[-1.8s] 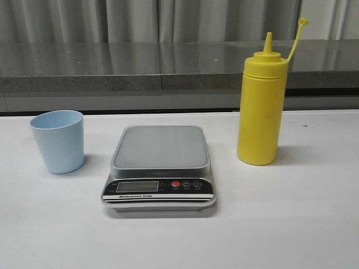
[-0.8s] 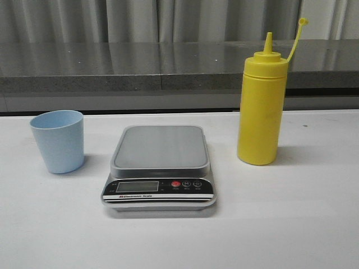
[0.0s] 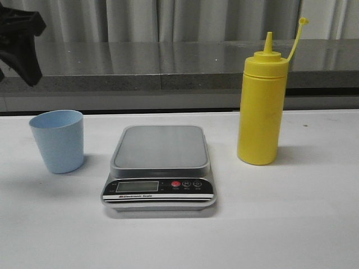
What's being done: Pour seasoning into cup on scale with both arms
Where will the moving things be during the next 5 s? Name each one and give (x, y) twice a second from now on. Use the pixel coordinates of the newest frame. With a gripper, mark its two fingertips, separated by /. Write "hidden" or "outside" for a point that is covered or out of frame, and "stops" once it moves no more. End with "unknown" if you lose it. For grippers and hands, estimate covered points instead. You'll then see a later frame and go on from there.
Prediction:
light blue plastic cup: (59, 141) (59, 141) (62, 138) (86, 106) (128, 101) (165, 122) stops
robot's left gripper: outside/(24, 78) (23, 120)/(51, 120) (36, 129)/(47, 129) (50, 96)/(52, 96) (124, 79)/(126, 79) (146, 104)/(151, 105) (142, 80)/(159, 82) (135, 25)/(135, 25) outside outside outside

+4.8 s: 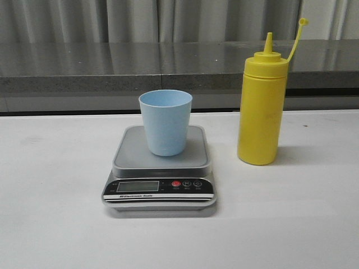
yellow squeeze bottle: (262, 105) (262, 105) (262, 105) (262, 105) (262, 105) (262, 105) (262, 105) (262, 105) (261, 104) (259, 102) (246, 89)
robot's right gripper: outside outside outside outside outside outside (302, 101)/(346, 99) (253, 97)/(290, 96) (234, 96)/(266, 98) (236, 100)/(264, 99) (219, 94)/(240, 80)

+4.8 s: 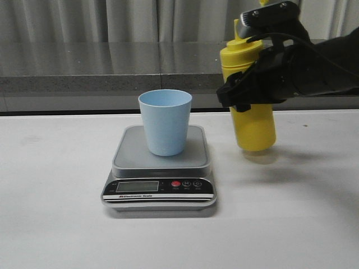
yellow squeeze bottle: (248, 92) (244, 85) (240, 79) (232, 65) (227, 57) (247, 42) (268, 51) (267, 75) (261, 99) (257, 104) (257, 104)
robot's right gripper: (226, 95)/(250, 84) (218, 97)/(233, 76) (227, 96)/(228, 68) (225, 87)/(214, 58) (221, 74)/(206, 46) (227, 51)/(242, 25) (244, 50)/(270, 44) (240, 80)/(265, 78) (238, 94)/(262, 91) (235, 95)/(266, 91) (272, 95)/(306, 88)

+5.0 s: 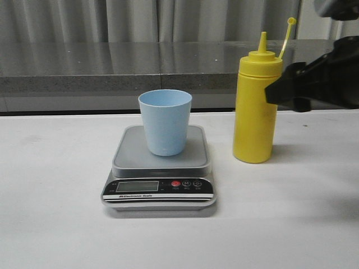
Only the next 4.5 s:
robot's right gripper: (272, 95)/(306, 88) outside outside stops

